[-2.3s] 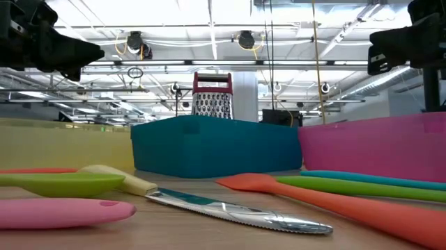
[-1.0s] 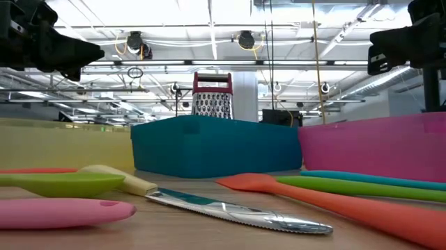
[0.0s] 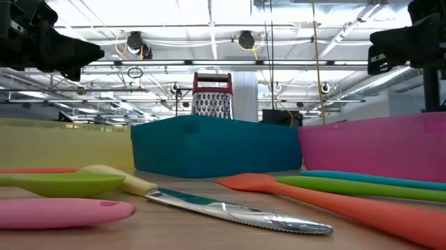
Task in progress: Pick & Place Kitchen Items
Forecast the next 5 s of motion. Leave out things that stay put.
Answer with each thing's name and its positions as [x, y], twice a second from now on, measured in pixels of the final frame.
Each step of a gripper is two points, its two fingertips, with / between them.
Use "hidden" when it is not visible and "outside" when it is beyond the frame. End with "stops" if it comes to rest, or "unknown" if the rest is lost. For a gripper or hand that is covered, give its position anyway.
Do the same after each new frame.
robot's left gripper: [103, 52]/[99, 48] [103, 52]/[99, 48] [104, 57]/[100, 52] [104, 56]/[100, 51] [104, 59]/[99, 54] [104, 59]/[99, 54] [104, 59]/[99, 54] [110, 34]/[108, 30] [130, 34]/[131, 32] [141, 43]/[142, 42] [144, 41]/[145, 38]
robot's right gripper: [370, 41]/[370, 41] [370, 41]/[370, 41] [370, 41]/[370, 41] [367, 40]/[366, 40] [367, 34]/[367, 35] [367, 25]/[366, 26] [345, 31]/[345, 31] [341, 4]/[341, 4] [287, 36]/[289, 35] [285, 85]/[285, 82] [296, 121]/[294, 117]

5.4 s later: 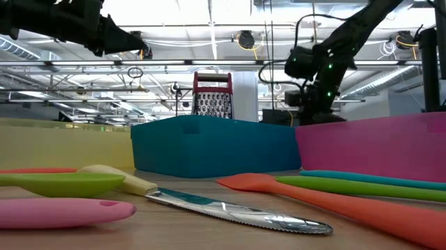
robot's left gripper: [143, 46]/[144, 44] [142, 50]/[143, 49] [142, 50]/[143, 48] [142, 50]/[143, 48] [141, 57]/[142, 55] [141, 57]/[142, 55] [140, 62]/[140, 61] stops
robot's right gripper: [303, 145]/[299, 142] [308, 151]/[304, 148] [300, 143]/[297, 140] [310, 150]/[305, 147] [323, 153]/[316, 150] [316, 143]/[310, 139] [296, 134]/[293, 132] [312, 155]/[307, 154] [314, 154]/[308, 153] [314, 165]/[309, 163] [314, 166]/[312, 165]

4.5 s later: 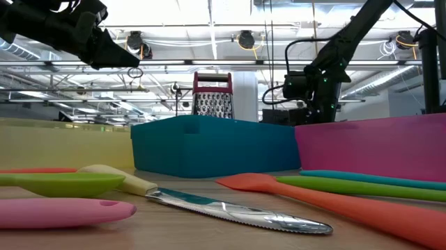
cream-handled knife: hidden hidden hidden [305, 102] [310, 95] hidden hidden hidden hidden hidden hidden
robot's left gripper: [139, 64]/[140, 62] [139, 64]/[140, 62] [139, 64]/[140, 62] [139, 64]/[140, 62] [139, 65]/[139, 62] [139, 65]/[139, 62] [139, 64]/[139, 61] [139, 64]/[139, 61] [148, 21]/[147, 17] [173, 58]/[173, 56] [181, 103]/[181, 103]
robot's right gripper: [314, 165]/[309, 163] [314, 166]/[312, 165] [300, 131]/[298, 131] [292, 97]/[289, 96] [318, 96]/[313, 96] [359, 152]/[353, 150] [355, 164]/[347, 160] [344, 152]/[334, 148] [310, 91]/[304, 89] [285, 49]/[282, 50] [284, 59]/[280, 59]

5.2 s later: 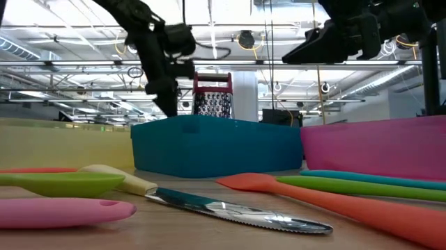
cream-handled knife: hidden hidden hidden hidden hidden hidden hidden [203, 67] [216, 61] [222, 64] [225, 72]
robot's left gripper: [176, 123]/[176, 124] [173, 147]/[169, 150] [169, 164]/[165, 166] [165, 166]/[164, 167] [165, 151]/[164, 151] [165, 139]/[164, 140] [181, 96]/[181, 97] [209, 63]/[209, 64] [218, 51]/[219, 52] [229, 66]/[230, 68] [228, 66]/[230, 68]
robot's right gripper: [284, 61]/[280, 61] [284, 61]/[280, 61] [283, 61]/[280, 61] [284, 61]/[280, 61] [283, 61]/[280, 61] [260, 66]/[259, 66] [240, 59]/[241, 64] [243, 56]/[246, 63] [245, 38]/[247, 44] [247, 41]/[250, 46] [247, 47]/[247, 47]

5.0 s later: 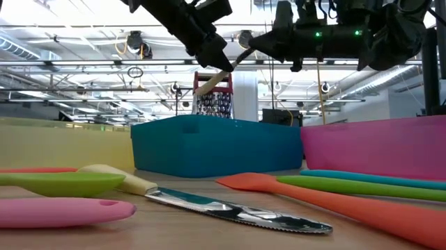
cream-handled knife: [225, 72] [244, 77] [286, 74] [327, 93] [355, 126] hidden hidden hidden hidden hidden hidden
pink plastic bin: [383, 148] [383, 148] [383, 148] [383, 148] [383, 148] [374, 146] stops
robot's left gripper: [228, 66]/[230, 68] [223, 73]/[226, 76] [207, 81]/[208, 84] [202, 84]/[204, 87] [194, 89]/[196, 92] [194, 90]/[195, 92] [194, 90]/[195, 93] [181, 98]/[182, 101] [178, 100]/[179, 103] [148, 106]/[147, 110] [131, 89]/[125, 89]
robot's right gripper: [247, 47]/[247, 47] [256, 57]/[256, 57] [309, 45]/[309, 45] [341, 65]/[341, 65] [359, 96]/[359, 96] [357, 119]/[357, 120] [354, 118]/[353, 123] [355, 124]/[354, 128] [349, 119]/[348, 122] [327, 64]/[324, 74] [309, 56]/[306, 65]

